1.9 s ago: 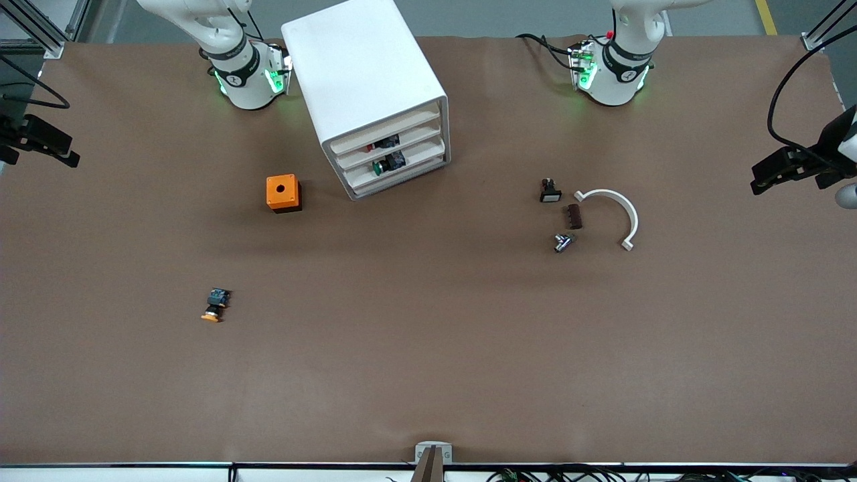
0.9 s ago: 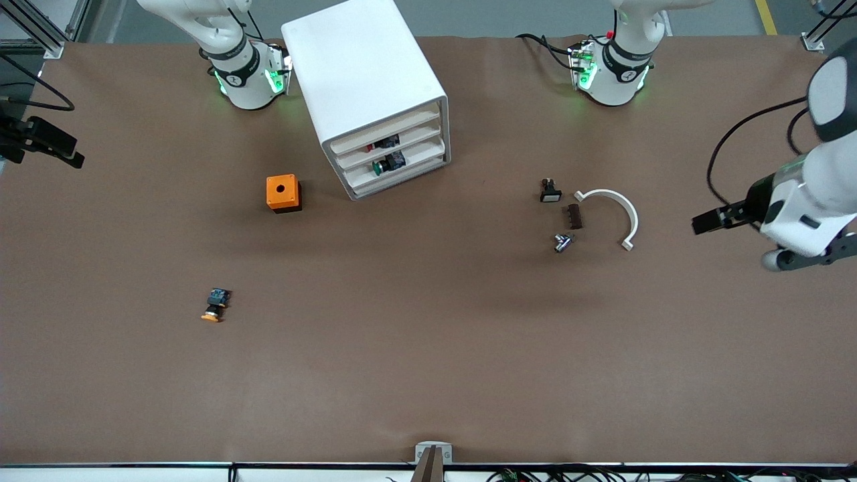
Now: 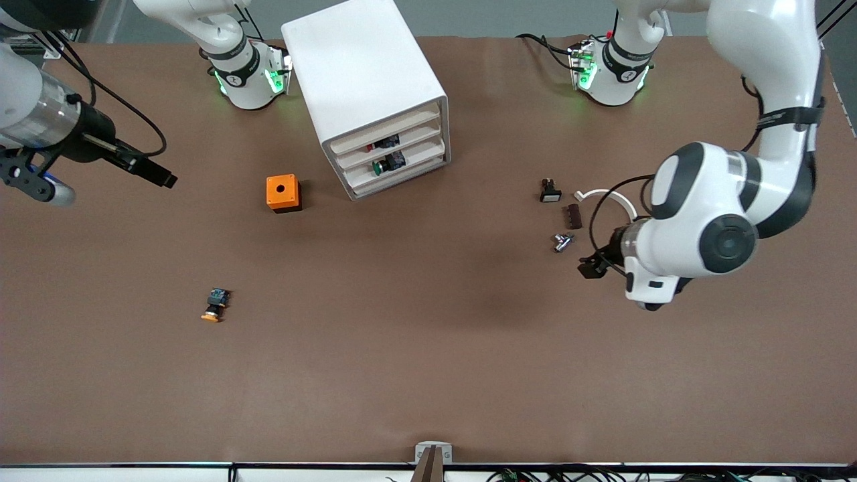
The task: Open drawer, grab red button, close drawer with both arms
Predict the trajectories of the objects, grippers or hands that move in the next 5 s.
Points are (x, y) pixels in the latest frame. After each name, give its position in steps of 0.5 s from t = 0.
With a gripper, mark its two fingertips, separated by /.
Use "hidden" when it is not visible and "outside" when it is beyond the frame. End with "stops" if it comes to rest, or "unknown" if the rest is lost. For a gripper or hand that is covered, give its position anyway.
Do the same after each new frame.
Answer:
red push button: (383, 143) (383, 143) (383, 143) (383, 143) (383, 143) (383, 143) (390, 160) (404, 189) (405, 195) (405, 195) (399, 199)
white drawer: (376, 119) (376, 119) (376, 119) (376, 119) (376, 119) (376, 119) (383, 136) (397, 165) stops
robot's left gripper: (585, 260)/(617, 233) (512, 234)/(529, 197) (452, 198)/(449, 164) (424, 177)/(416, 155) (412, 155)/(406, 136) (411, 140)/(409, 134) (417, 157)/(416, 153) (435, 198)/(433, 190) (448, 229)/(439, 200) (491, 257)/(478, 226) (517, 272)/(507, 237)
robot's right gripper: (131, 158)/(171, 181) (178, 170)/(214, 196) (220, 178)/(254, 205) (252, 191)/(282, 221) (262, 190)/(290, 221) (274, 185)/(301, 218) (296, 178)/(322, 211) (338, 168)/(360, 204) (378, 166)/(401, 198) (396, 168)/(418, 198) (404, 175)/(421, 200)

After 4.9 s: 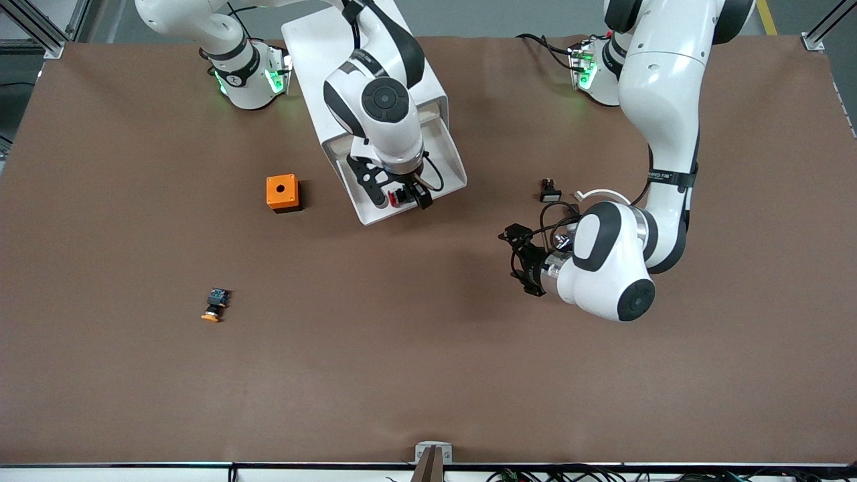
red push button: (404, 195) (384, 210) (364, 224) (325, 249) (274, 275) (244, 296) (241, 305) (251, 305) stops
white drawer: (399, 170) (399, 170) (399, 170) (399, 170) (399, 170) (399, 170) (399, 170) (398, 168) (395, 162) (382, 132) (376, 119)
robot's left gripper: (513, 269)/(501, 235) (534, 281)/(532, 243) (533, 282)/(540, 243) (528, 285)/(545, 249) (516, 284)/(547, 260) (482, 285)/(517, 269) (450, 267)/(486, 256) (424, 238)/(458, 226) (408, 211)/(440, 195) (394, 182)/(424, 164) (386, 166)/(415, 146)
robot's right gripper: (401, 173)/(421, 201) (409, 183)/(418, 196) (394, 195)/(404, 208) (330, 233)/(343, 245) (273, 255)/(289, 263) (247, 280)/(263, 284) (237, 293)/(253, 294) (247, 293)/(262, 294) (248, 295)/(264, 296) (228, 297)/(262, 299) (170, 289)/(209, 292)

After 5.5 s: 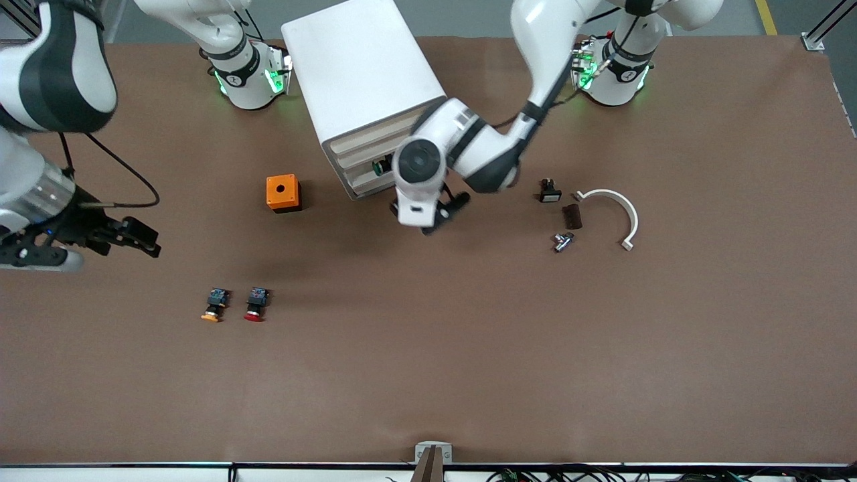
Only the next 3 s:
robot's left gripper: (406, 206)/(433, 182) (505, 287)/(534, 260) (575, 289)/(608, 258) (727, 258)/(772, 236) (731, 208)/(785, 195) (749, 176)/(802, 165) (741, 172)/(795, 163)
robot's right gripper: (109, 251)/(156, 253) (80, 195)/(129, 200) (65, 170)/(116, 175) (54, 164)/(108, 171) (24, 166)/(77, 176) (20, 166)/(73, 177) (20, 180)/(73, 192)

